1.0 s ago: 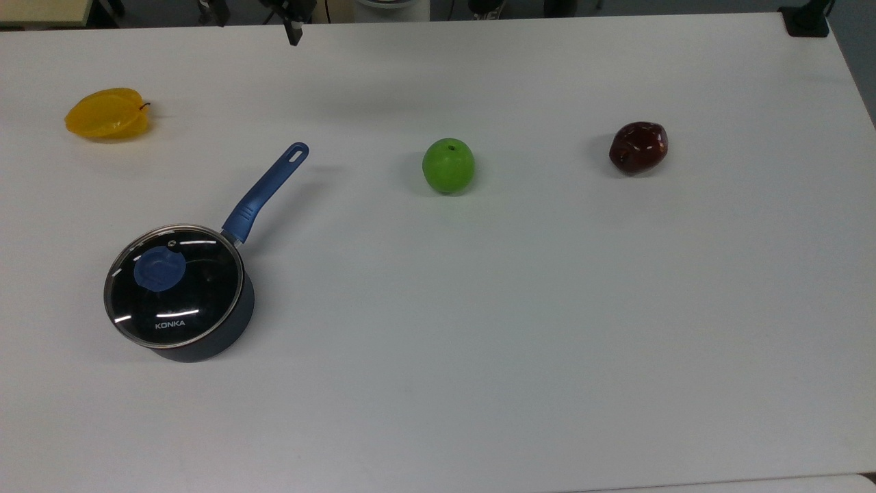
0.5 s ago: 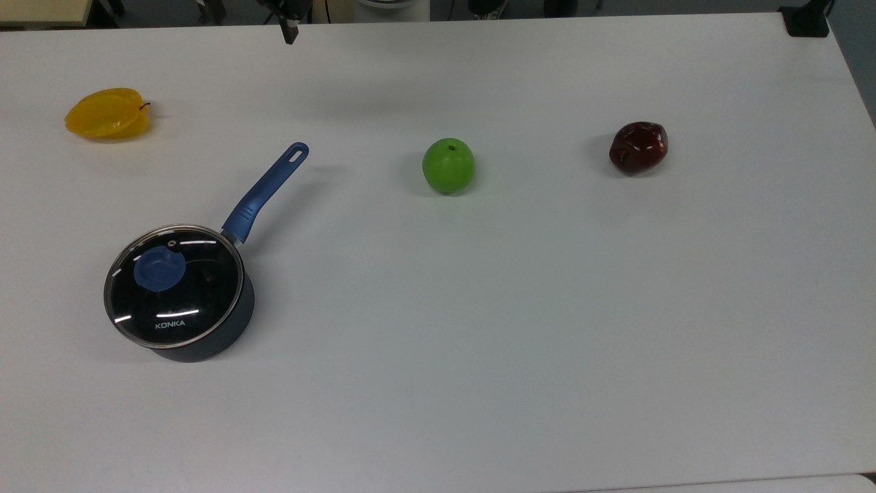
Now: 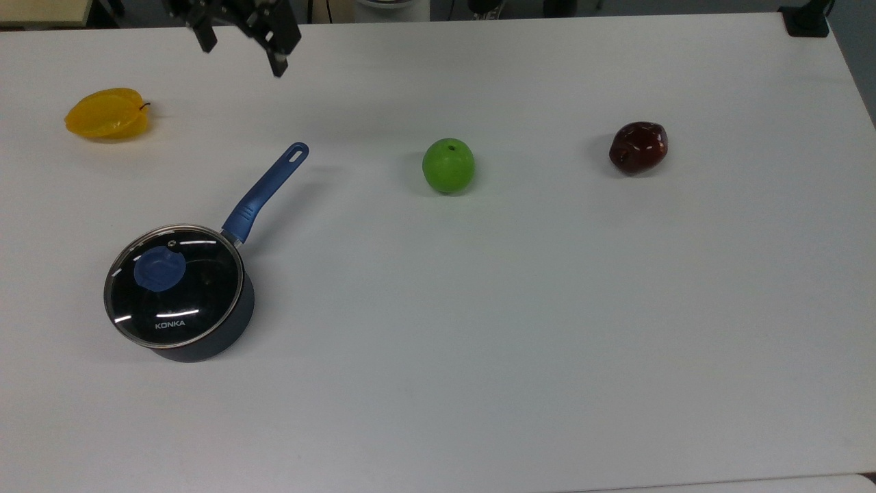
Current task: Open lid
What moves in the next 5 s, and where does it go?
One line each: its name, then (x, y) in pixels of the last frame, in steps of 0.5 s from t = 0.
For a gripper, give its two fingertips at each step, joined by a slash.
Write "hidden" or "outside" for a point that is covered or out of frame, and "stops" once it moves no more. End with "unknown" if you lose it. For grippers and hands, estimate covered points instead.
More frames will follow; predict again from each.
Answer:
glass lid with blue knob: (174, 286) (174, 286) (174, 286) (174, 286) (174, 286) (174, 286) (169, 276) (99, 233) (32, 203) (39, 228) (58, 240)
gripper: (212, 51)/(277, 73) (186, 165)/(239, 197) (115, 232)/(159, 268) (107, 258)/(151, 294) (133, 258)/(181, 292) (142, 259)/(187, 290) (147, 260)/(180, 283) (74, 207)/(104, 233) outside/(18, 196) (16, 210)/(37, 234) (35, 218)/(56, 242)

